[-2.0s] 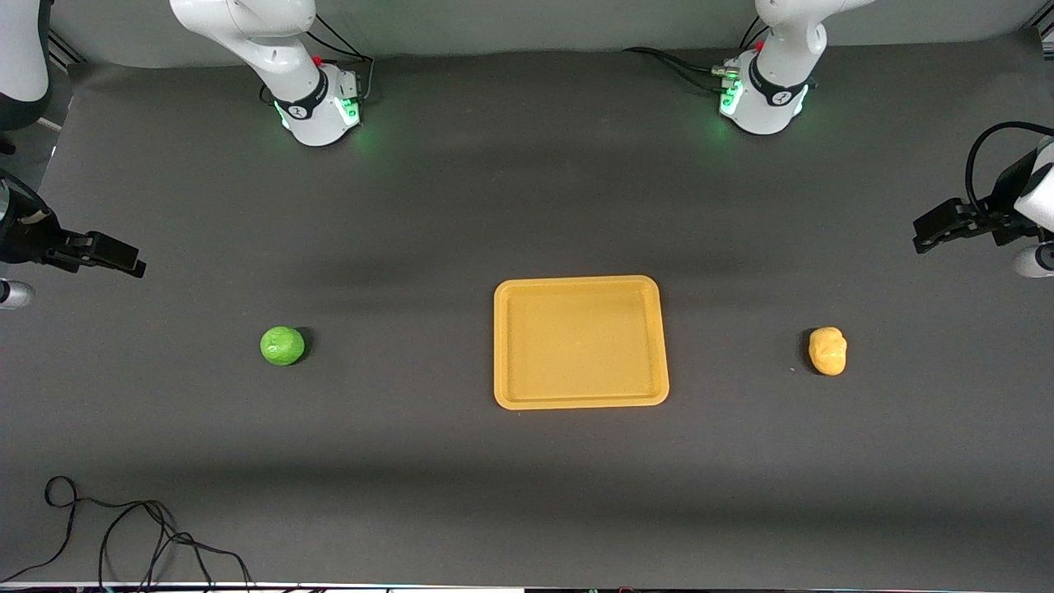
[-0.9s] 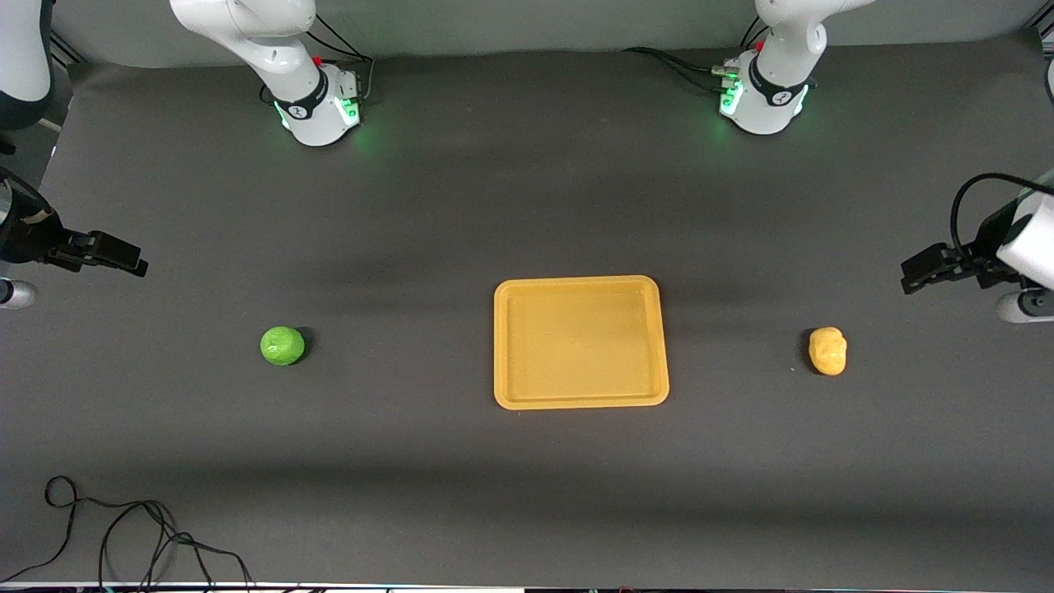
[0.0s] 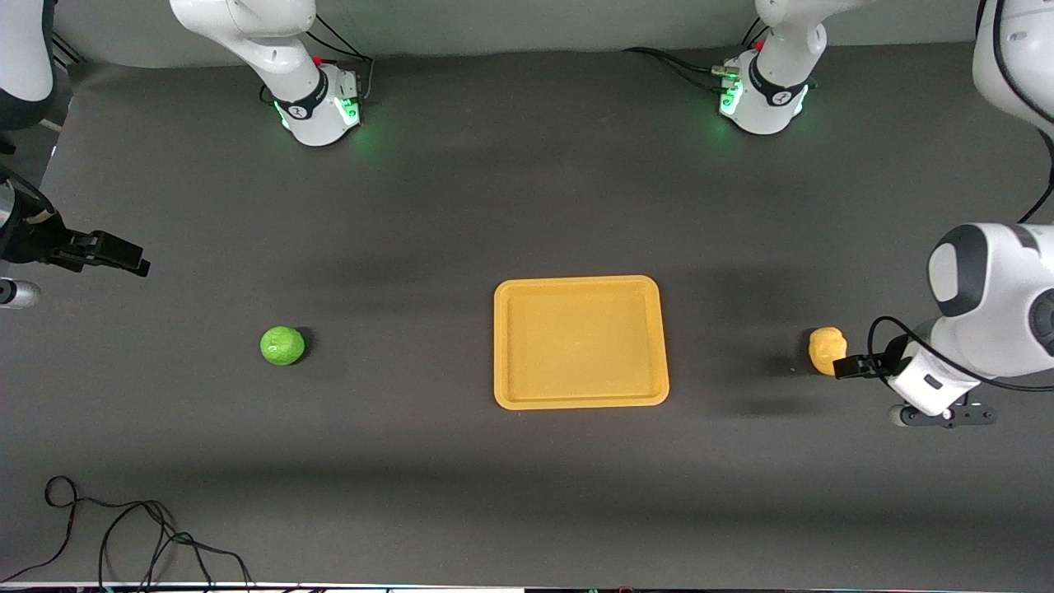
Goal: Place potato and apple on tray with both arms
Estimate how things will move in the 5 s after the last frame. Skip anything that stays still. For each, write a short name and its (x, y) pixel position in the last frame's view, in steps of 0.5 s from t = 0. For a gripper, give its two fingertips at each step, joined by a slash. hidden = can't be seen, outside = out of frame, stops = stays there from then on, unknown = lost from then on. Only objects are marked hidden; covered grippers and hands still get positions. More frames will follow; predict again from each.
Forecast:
yellow potato: (827, 351) (827, 351) (827, 351) (828, 350) (836, 346) (837, 341) (740, 335) (667, 337) hidden hidden (632, 338)
robot's left gripper: (840, 372)/(892, 370) (818, 367)/(864, 365) (814, 364)/(859, 363) (811, 360)/(851, 358) (819, 356)/(848, 355) (843, 344)/(879, 344) (735, 337)/(771, 335) (637, 353)/(667, 349) (623, 348)/(651, 344) (616, 346)/(649, 341) (618, 348)/(661, 341)
robot's right gripper: (84, 266)/(144, 270) (86, 266)/(147, 270) (87, 266)/(147, 270) (86, 266)/(146, 270) (85, 266)/(145, 270) (86, 266)/(146, 270) (87, 266)/(146, 270) (94, 268)/(154, 271) (113, 271)/(174, 271) (124, 286)/(183, 286) (177, 328)/(229, 328)

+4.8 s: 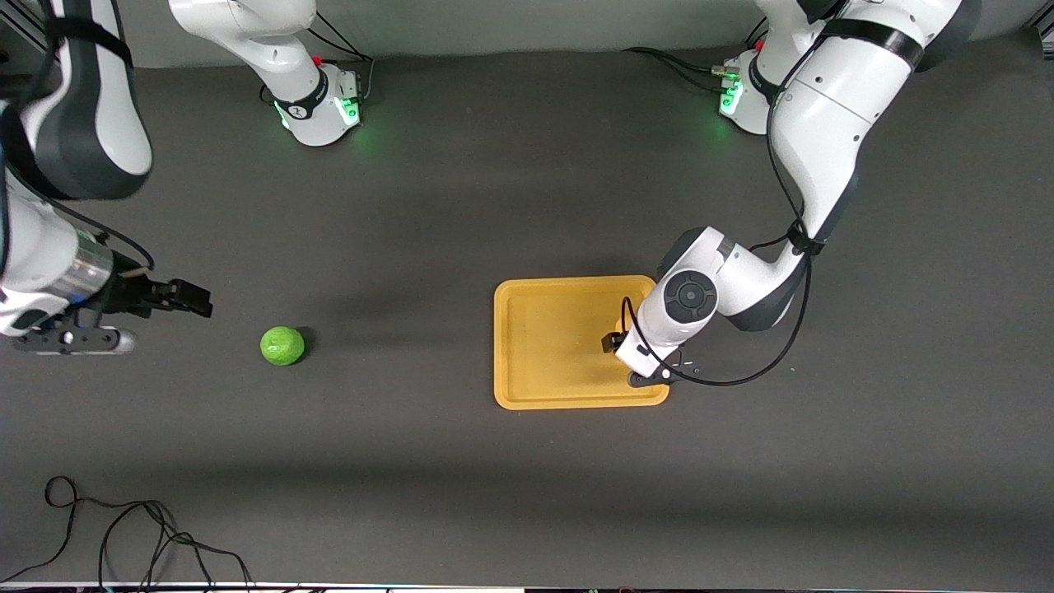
green apple: (282, 346) (282, 346) (282, 346) (273, 345) (250, 344) (227, 343) (252, 346) (411, 342) (536, 333) (567, 337) (564, 346)
robot's left gripper: (615, 347)/(657, 341) (648, 350)/(695, 340) (760, 344)/(818, 339) (871, 305)/(934, 302) (879, 296)/(941, 291) (880, 287)/(944, 282) (875, 286)/(939, 282) (869, 288)/(934, 283) (875, 288)/(940, 283) (877, 283)/(941, 277) (883, 255)/(949, 248)
robot's right gripper: (150, 310)/(205, 310) (213, 345)/(261, 345) (244, 347)/(288, 347) (252, 347)/(294, 348) (261, 346)/(299, 346) (240, 351)/(274, 351) (208, 348)/(249, 347) (392, 346)/(435, 348) (530, 323)/(569, 327) (554, 338)/(588, 340) (552, 341)/(586, 342)

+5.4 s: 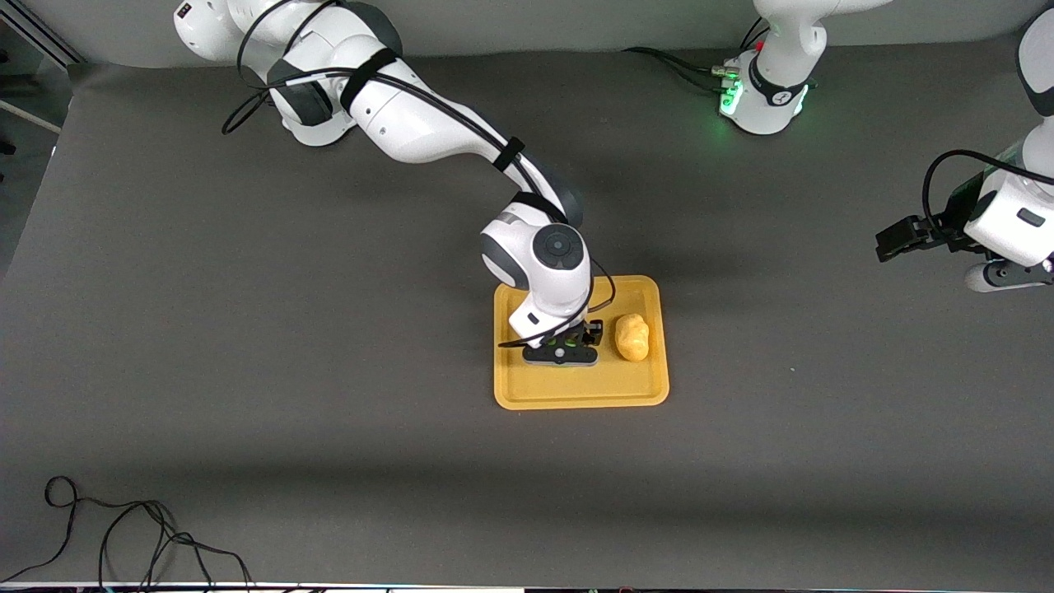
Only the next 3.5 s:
robot's right gripper: (546, 347)/(580, 349) (538, 346)/(582, 348) (486, 330)/(540, 336) (309, 322)/(374, 323) (128, 293)/(194, 293) (62, 274)/(126, 279) (80, 273)/(140, 277) (79, 264)/(138, 268)

